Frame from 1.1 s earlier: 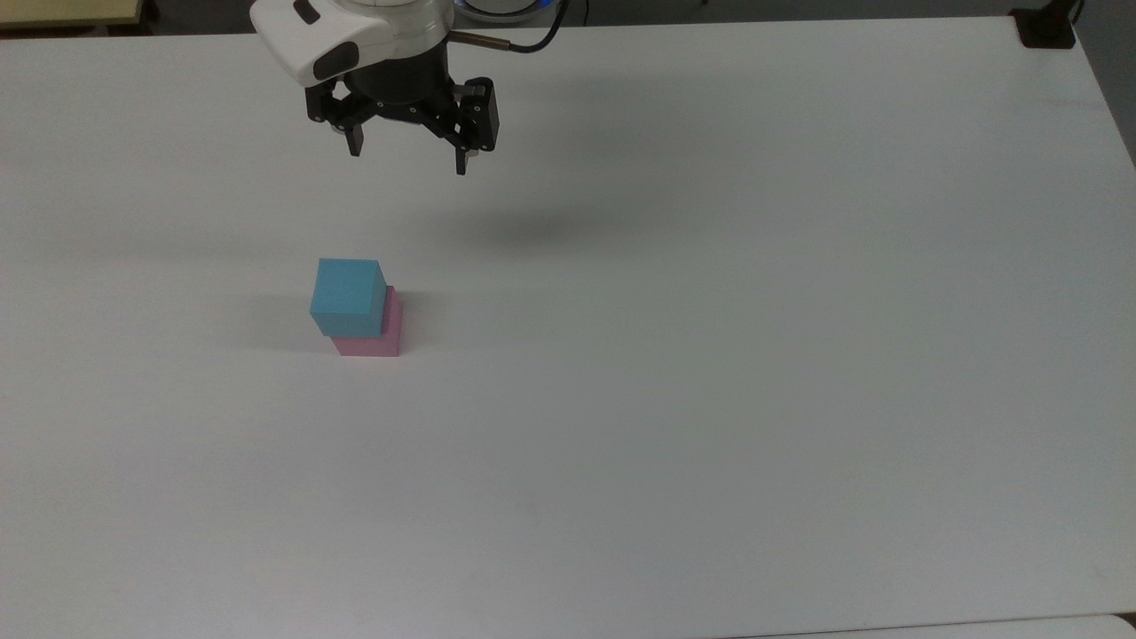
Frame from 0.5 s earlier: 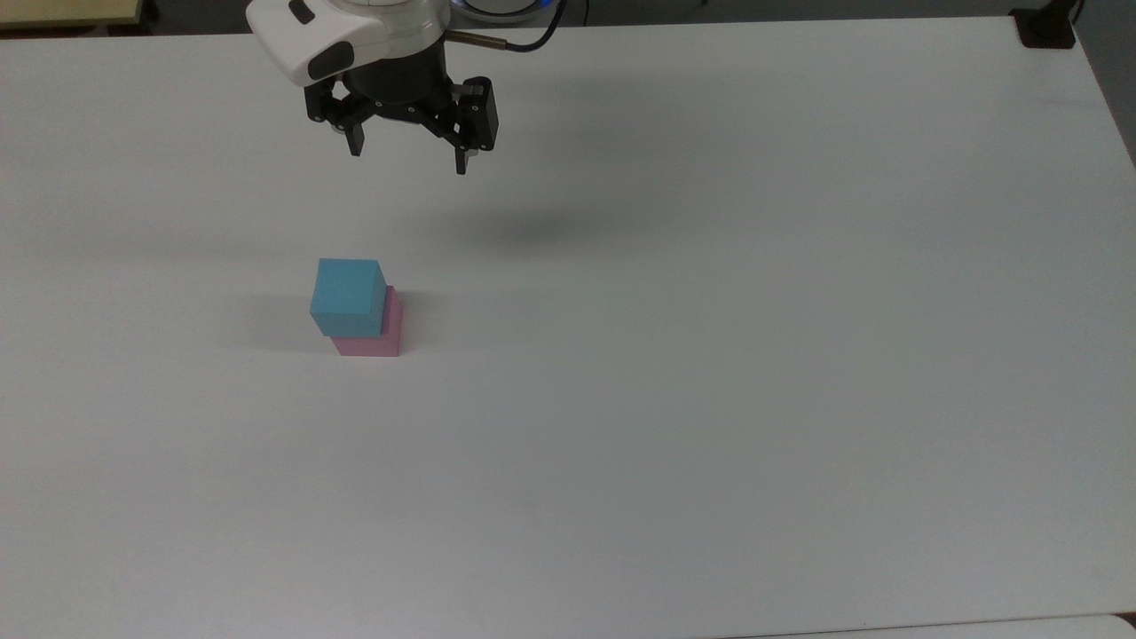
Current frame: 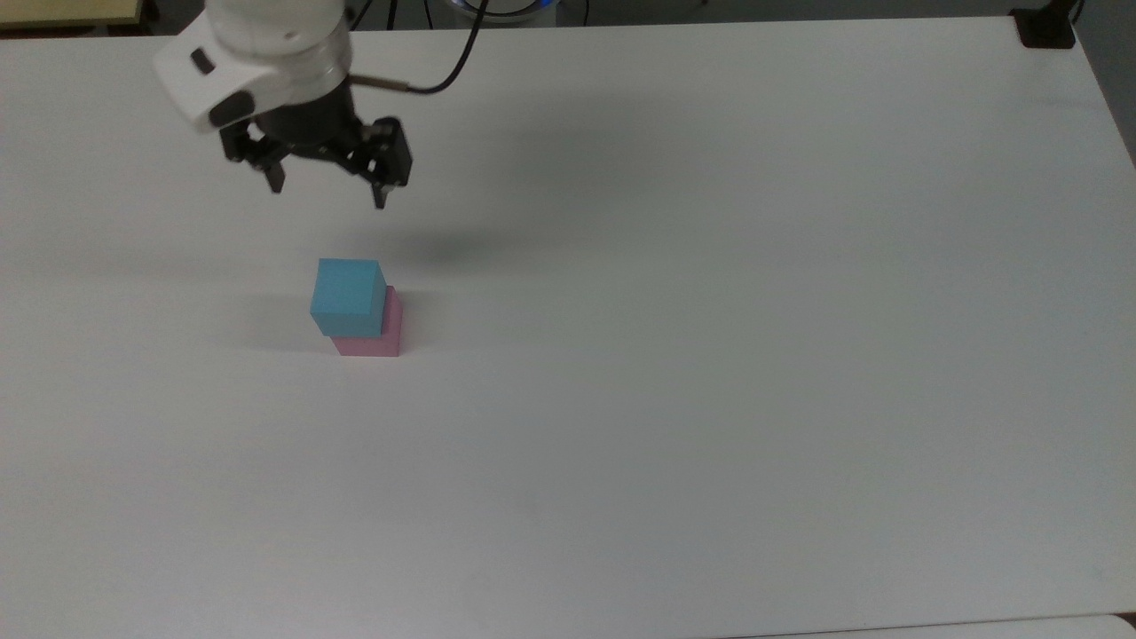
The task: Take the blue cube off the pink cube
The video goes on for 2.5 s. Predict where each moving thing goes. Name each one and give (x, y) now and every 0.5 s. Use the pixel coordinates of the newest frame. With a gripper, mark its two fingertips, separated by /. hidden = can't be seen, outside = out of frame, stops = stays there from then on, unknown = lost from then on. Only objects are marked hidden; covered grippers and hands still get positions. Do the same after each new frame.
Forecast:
blue cube: (350, 298) (350, 298) (349, 298) (379, 299) (506, 310) (531, 325)
gripper: (284, 190)/(377, 203) (288, 268)/(372, 280) (317, 280)/(383, 287) (344, 280)/(396, 284) (502, 299)/(550, 301) (487, 282)/(571, 288)

